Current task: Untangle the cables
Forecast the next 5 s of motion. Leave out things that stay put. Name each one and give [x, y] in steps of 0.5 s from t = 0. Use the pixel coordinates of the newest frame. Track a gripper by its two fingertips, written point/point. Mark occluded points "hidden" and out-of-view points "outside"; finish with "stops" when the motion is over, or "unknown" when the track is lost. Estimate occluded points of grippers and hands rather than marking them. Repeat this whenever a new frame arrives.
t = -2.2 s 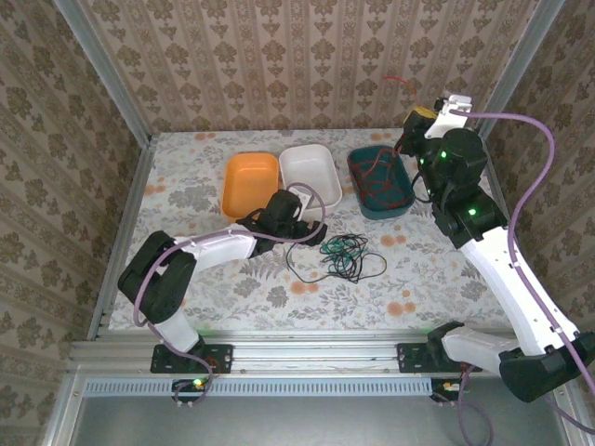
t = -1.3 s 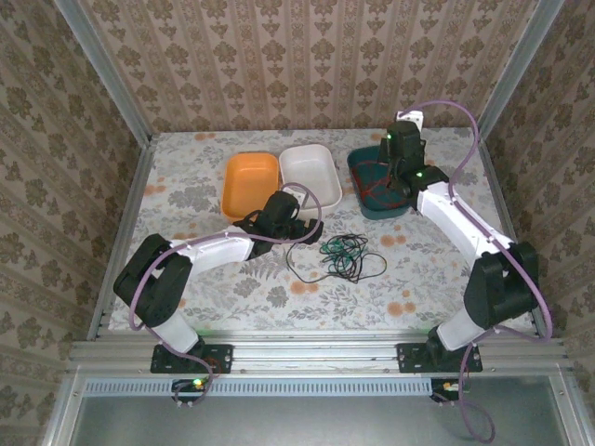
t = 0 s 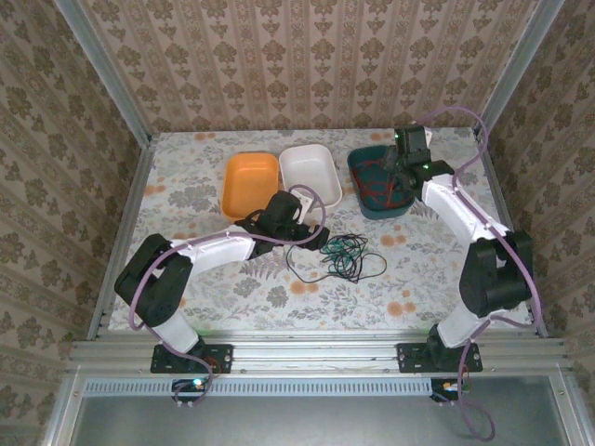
black cable: [349, 257] [349, 257] [351, 258] [351, 258] [351, 258] [346, 250] [339, 245] [337, 249] stops
black cable: [330, 259] [330, 259] [331, 259] [331, 259] [331, 259] [327, 249] [323, 243] [323, 248] stops
black cable: [348, 257] [348, 257] [351, 258] [350, 259] [350, 259] [345, 251] [342, 247] [341, 252] stops
green cable: [341, 252] [344, 253] [346, 254] [345, 256] [343, 259] [340, 247] [333, 239] [331, 245] [329, 246] stops
robot's left gripper: [297, 220]/[324, 232] [317, 235]/[339, 254] [327, 234]/[348, 256] [337, 226]/[358, 247] [340, 234]/[356, 251] [346, 235]/[346, 236] [341, 209]/[342, 210] [328, 221]/[336, 227] [319, 229]/[331, 236] [299, 224]/[314, 232] [303, 233]/[309, 236]
robot's right gripper: [393, 157]/[408, 162] [362, 218]/[377, 218] [371, 227]/[385, 228] [376, 228]/[389, 230] [379, 227]/[392, 229] [366, 233]/[379, 234] [349, 240]/[361, 240] [357, 246]/[369, 246] stops

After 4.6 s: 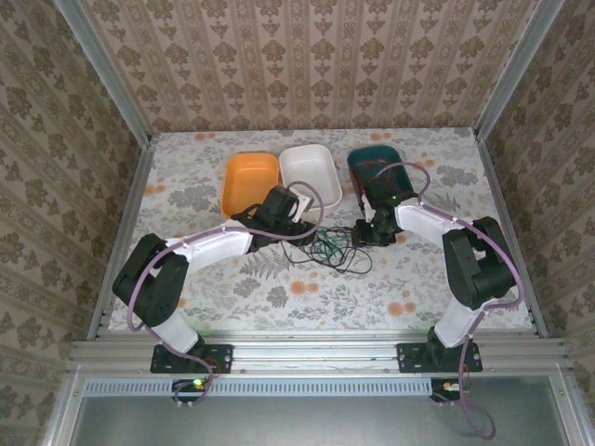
black cable: [334, 249] [332, 248] [332, 240] [330, 230] [331, 217] [314, 182] [292, 150] [279, 134] [261, 125] [236, 121] [221, 100]
green cable: [326, 246] [325, 244] [325, 244] [321, 249] [319, 254] [320, 255] [321, 255] [326, 258] [330, 260] stops
robot's left gripper: [297, 223]/[312, 231] [306, 233]/[308, 233] [329, 190]/[330, 191] [333, 178]/[333, 179] [331, 149]/[332, 150] [293, 97]/[294, 98] [248, 49]/[249, 50] [249, 47]/[251, 47] [191, 1]/[193, 1] [181, 0]/[183, 0] [162, 1]/[163, 0]
robot's right gripper: [357, 244]/[369, 244] [357, 241]/[369, 241] [354, 230]/[367, 230] [354, 218]/[368, 219] [332, 223]/[344, 220] [334, 226]/[348, 223] [330, 232]/[344, 228] [310, 242]/[323, 236] [324, 262]/[338, 256] [330, 240]/[345, 234] [334, 231]/[350, 226]

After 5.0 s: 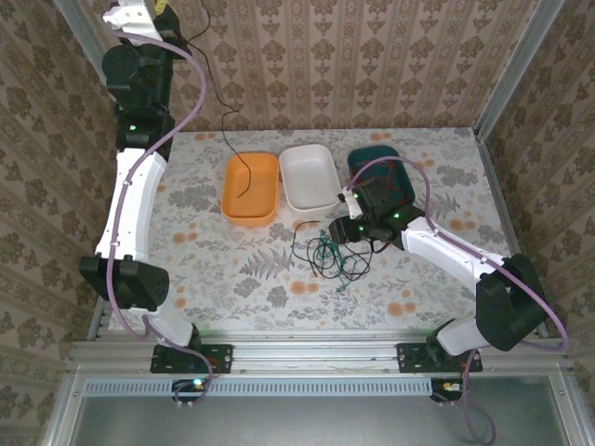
black cable: [221, 100] [246, 159] [243, 189] [235, 183] [238, 185] [240, 184] [247, 187] stops
robot's left gripper: [161, 0]/[162, 0] [221, 111]/[222, 110] [192, 152]/[193, 152] [180, 135]/[181, 134] [214, 140]/[215, 140] [183, 128]/[184, 128] [226, 139]/[227, 139] [236, 151]/[237, 152] [229, 159]/[251, 161] [274, 164]/[302, 176] [293, 213]/[316, 228]
robot's right gripper: [334, 231]/[349, 226] [336, 232]/[351, 227] [335, 231]/[350, 227] [335, 231]/[350, 227] [336, 233]/[351, 229] [336, 234]/[351, 229] [336, 233]/[351, 229] [337, 234]/[352, 229] [337, 234]/[352, 229] [337, 235]/[352, 231] [328, 260]/[339, 254]

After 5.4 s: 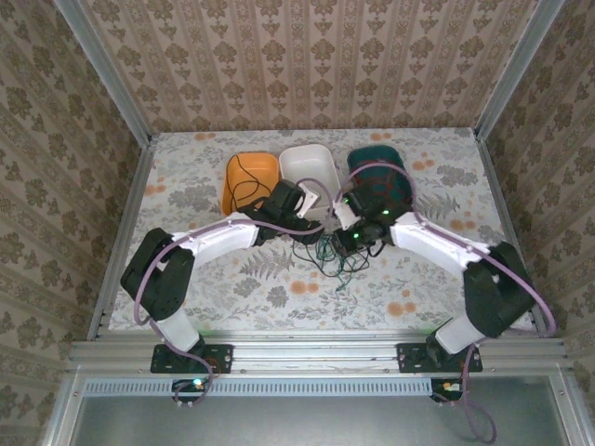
black cable: [327, 250] [335, 234] [336, 233] [337, 232] [335, 232] [333, 232] [326, 218] [320, 190] [285, 151] [251, 111] [226, 88]
black cable: [347, 254] [351, 233] [349, 237] [347, 241] [346, 241] [346, 241] [342, 238] [343, 233] [346, 235] stops
green cable: [336, 257] [348, 237] [345, 244] [343, 251] [343, 250] [342, 250] [338, 250] [339, 247] [335, 253] [330, 259] [330, 259]
robot's left gripper: [295, 214]/[318, 229] [304, 223]/[325, 238] [299, 235]/[319, 249] [307, 210]/[327, 226] [333, 195]/[347, 214] [347, 204]/[348, 204] [327, 167]/[327, 168] [304, 126]/[305, 126] [252, 89]/[252, 89] [220, 40]/[220, 40] [192, 5]/[192, 5]
robot's right gripper: [336, 247]/[336, 246] [352, 193]/[352, 193] [361, 166]/[361, 166] [352, 173]/[353, 173] [343, 180]/[344, 180] [341, 179]/[341, 179] [360, 169]/[375, 174] [347, 203]/[362, 207] stops

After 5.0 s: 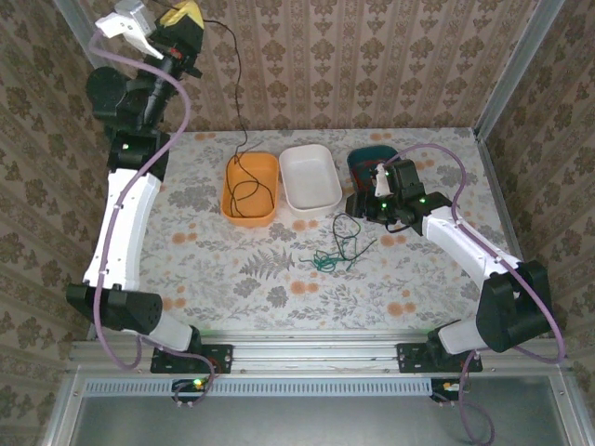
black cable: [226, 88] [232, 139] [214, 117] [197, 95] [226, 120] [240, 150] [245, 172] [250, 181] [250, 184] stops
robot's left gripper: [192, 4]/[192, 4] [229, 95]/[230, 95] [246, 127]/[247, 127] [184, 26]/[185, 26] [212, 40]/[213, 40] [226, 76]/[226, 76] [250, 128]/[250, 128] [256, 144]/[256, 143] [249, 170]/[250, 170] [259, 184]/[264, 182] [254, 159]/[279, 155]

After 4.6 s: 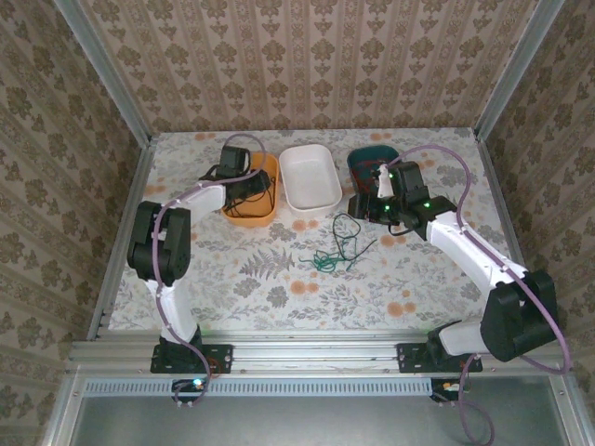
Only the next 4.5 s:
black cable: [349, 236] [349, 236] [349, 236] [349, 236] [348, 237] [345, 239] [341, 230] [330, 192] [320, 180] [322, 183]
green cable: [330, 259] [330, 259] [330, 259] [330, 259] [330, 259] [330, 260] [330, 258] [333, 247] [329, 241] [323, 242]
robot's left gripper: [257, 185]/[266, 181] [260, 153]/[288, 153] [332, 209]/[351, 225] [335, 219]/[349, 233] [331, 223]/[342, 234] [335, 227]/[336, 228] [337, 207]/[337, 207] [329, 154]/[329, 154] [307, 151]/[307, 151] [317, 158]/[318, 158]
robot's right gripper: [350, 208]/[365, 210] [351, 208]/[366, 211] [363, 213]/[378, 217] [376, 216]/[392, 222] [376, 216]/[391, 222] [376, 216]/[391, 222] [377, 210]/[392, 217] [375, 210]/[389, 216] [354, 217]/[368, 220] [331, 231]/[345, 231]

